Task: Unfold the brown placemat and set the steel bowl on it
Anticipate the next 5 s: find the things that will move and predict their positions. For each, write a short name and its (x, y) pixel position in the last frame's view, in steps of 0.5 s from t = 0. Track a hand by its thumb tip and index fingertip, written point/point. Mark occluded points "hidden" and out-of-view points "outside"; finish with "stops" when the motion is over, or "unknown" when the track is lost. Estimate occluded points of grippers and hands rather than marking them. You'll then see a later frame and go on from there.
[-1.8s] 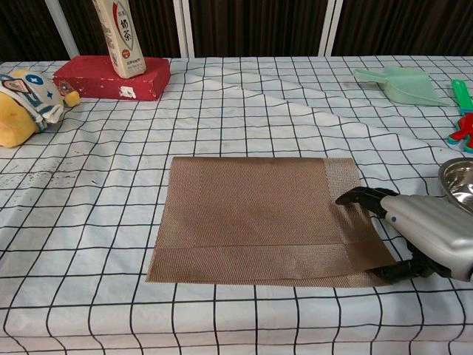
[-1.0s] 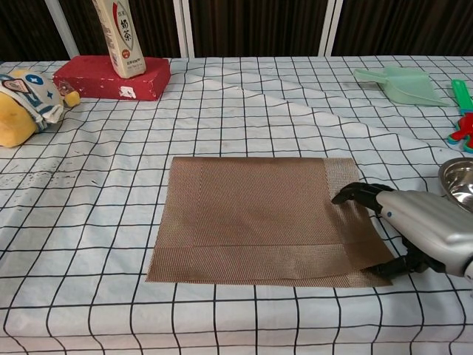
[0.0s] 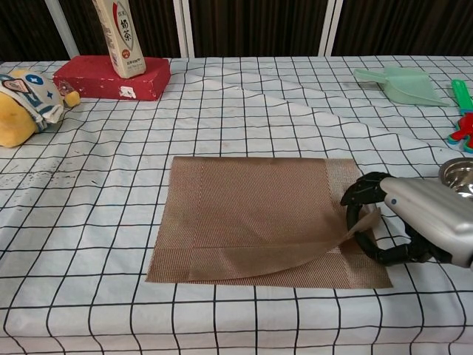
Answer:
brown placemat: (266, 223) (266, 226) (278, 193) (286, 164) (283, 160) (283, 173) (281, 177) stops
right robot hand: (356, 233)/(352, 229) (347, 228)/(340, 214) (347, 152)/(347, 143) (344, 85)/(350, 80) (324, 71)/(334, 65) (296, 82)/(321, 46) (325, 80)/(347, 14) (429, 105)/(449, 34) outside outside outside
left robot hand: outside outside outside outside outside outside outside outside outside (61, 196)/(112, 98) (150, 230)/(227, 152)

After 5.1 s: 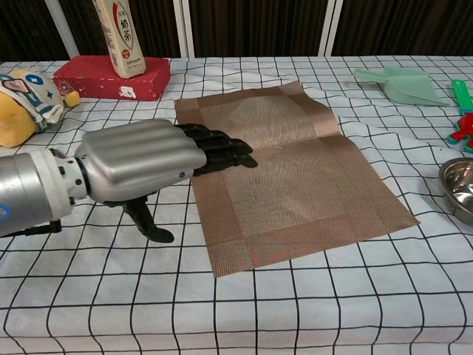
brown placemat: (281, 177) (281, 177) (281, 177) (281, 177) (282, 176) (283, 175) (281, 174) (271, 189) (233, 224) (206, 209) (195, 196)
left robot hand: (172, 238)/(256, 165) (194, 268)/(265, 225) (198, 274)/(252, 246) (201, 274)/(243, 252) (216, 258)/(249, 244) (224, 249)/(243, 241) (220, 244)/(231, 237) (172, 249)/(189, 243) (86, 282)/(112, 273) (75, 209)/(89, 201) (85, 155)/(90, 150)

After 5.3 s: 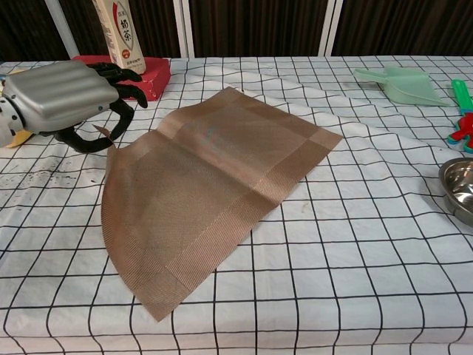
brown placemat: (202, 189) (200, 175) (185, 162) (179, 161) stops
right robot hand: outside outside outside outside outside outside outside (389, 112)/(345, 44) (350, 136)/(311, 78) (329, 150)/(293, 99) (324, 157)/(290, 111)
left robot hand: (111, 141)/(112, 138) (113, 112)/(115, 108) (93, 92)/(99, 86) (69, 95)/(91, 57) (40, 94)/(48, 36) outside outside outside outside outside outside

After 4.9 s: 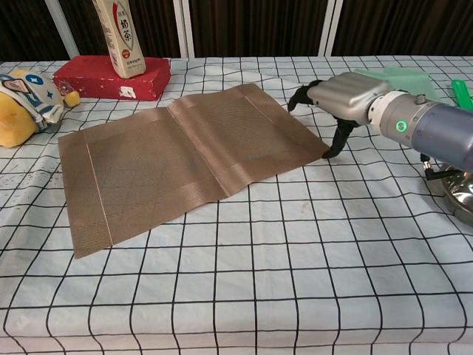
brown placemat: (180, 163) (180, 163) (177, 163) (176, 163) (174, 163) (175, 163) (177, 165) (205, 179) (226, 194) (226, 201) (231, 203)
right robot hand: (324, 156)/(290, 109) (323, 159)/(291, 116) (319, 158)/(289, 116) (313, 154)/(287, 118) (307, 146)/(289, 125) (305, 144)/(303, 138) (307, 147)/(306, 143) (340, 174)/(338, 168) (363, 217)/(362, 210) (363, 246)/(361, 239) (372, 244)/(370, 237)

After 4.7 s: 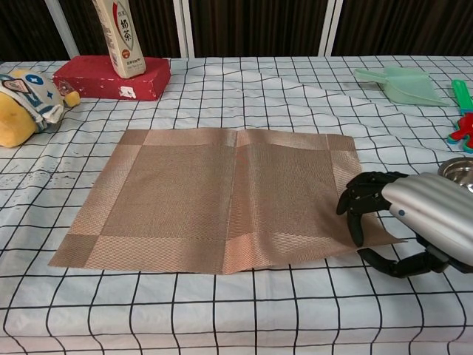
brown placemat: (223, 202) (236, 204) (242, 209) stops
steel bowl: (472, 191) (472, 191) (472, 191) (472, 191) (472, 191) (472, 188) (464, 184) (429, 168) (353, 150) (284, 162) (262, 183)
right robot hand: (360, 251)/(358, 245) (380, 239)/(378, 232) (381, 268)/(363, 230) (392, 242)/(365, 169) (439, 232)/(425, 180) (467, 217)/(463, 188) (467, 204)/(466, 190) (438, 186)/(435, 173) (363, 165)/(360, 149) (289, 176)/(286, 162) (280, 212)/(264, 157)

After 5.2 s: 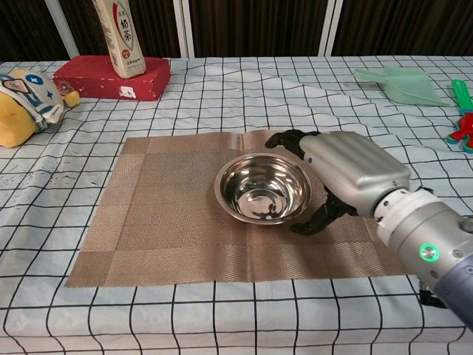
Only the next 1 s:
right robot hand: (291, 229)/(267, 146) (416, 203)/(385, 109) outside

